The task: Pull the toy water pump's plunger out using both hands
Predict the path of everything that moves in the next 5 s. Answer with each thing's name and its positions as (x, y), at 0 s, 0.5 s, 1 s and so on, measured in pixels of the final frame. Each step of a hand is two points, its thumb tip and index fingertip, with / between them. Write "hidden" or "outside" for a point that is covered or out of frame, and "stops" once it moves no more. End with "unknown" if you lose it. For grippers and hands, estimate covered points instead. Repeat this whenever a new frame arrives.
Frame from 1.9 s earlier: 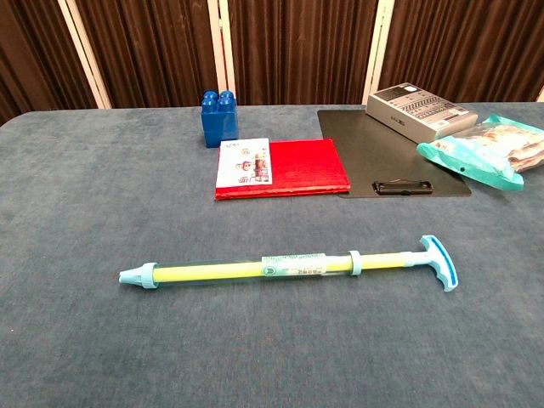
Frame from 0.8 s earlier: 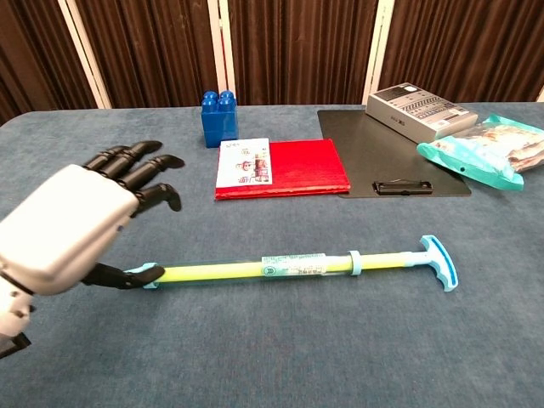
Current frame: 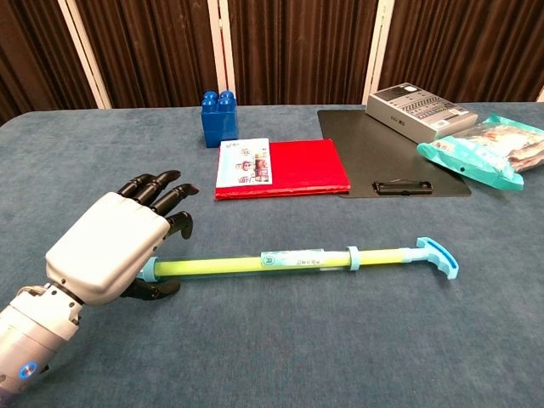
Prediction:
blue and yellow toy water pump: (294, 261) (295, 252) (299, 237) (330, 236) (349, 252) (364, 258) (374, 262) (380, 261) (387, 261) (391, 253) (393, 237)
left robot hand: (178, 285)/(186, 237) (169, 266)/(166, 241) (179, 260)/(173, 238) (203, 253)/(198, 231) (218, 266)/(214, 242) (229, 271)/(224, 248) (239, 274)/(235, 251) (247, 275)/(243, 251) (255, 275)/(249, 251) (255, 268)/(250, 243) (251, 256)/(245, 228)
right robot hand: outside outside outside outside (517, 303)/(477, 224) (472, 296)/(447, 235) (465, 282)/(448, 238) (472, 272)/(473, 247) (473, 269)/(474, 252) (484, 260)/(488, 244) (500, 245)/(510, 229)

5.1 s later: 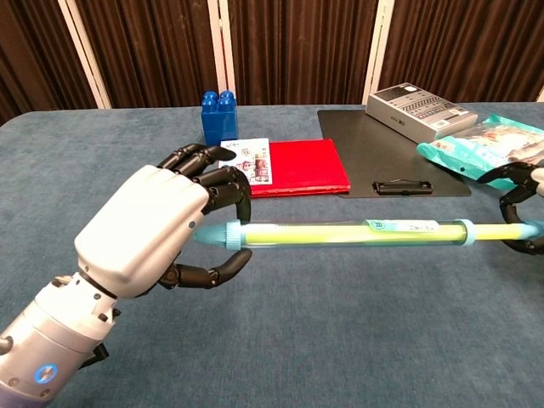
blue and yellow toy water pump: (394, 232) (392, 211) (391, 171) (393, 146) (396, 137) (396, 124) (396, 117) (398, 115) (392, 123) (361, 161) (343, 259)
left robot hand: (249, 252)/(243, 224) (237, 229)/(231, 198) (225, 186)/(219, 152) (208, 166)/(201, 131) (196, 166)/(190, 128) (181, 167)/(176, 126) (171, 177)/(169, 138) (170, 182)/(169, 148) (169, 178)/(166, 150) (144, 168)/(142, 141) (98, 175)/(98, 124)
right robot hand: (504, 241)/(514, 224) (512, 220)/(528, 205) (522, 183)/(539, 165) (536, 156)/(542, 136) outside outside outside outside outside outside outside

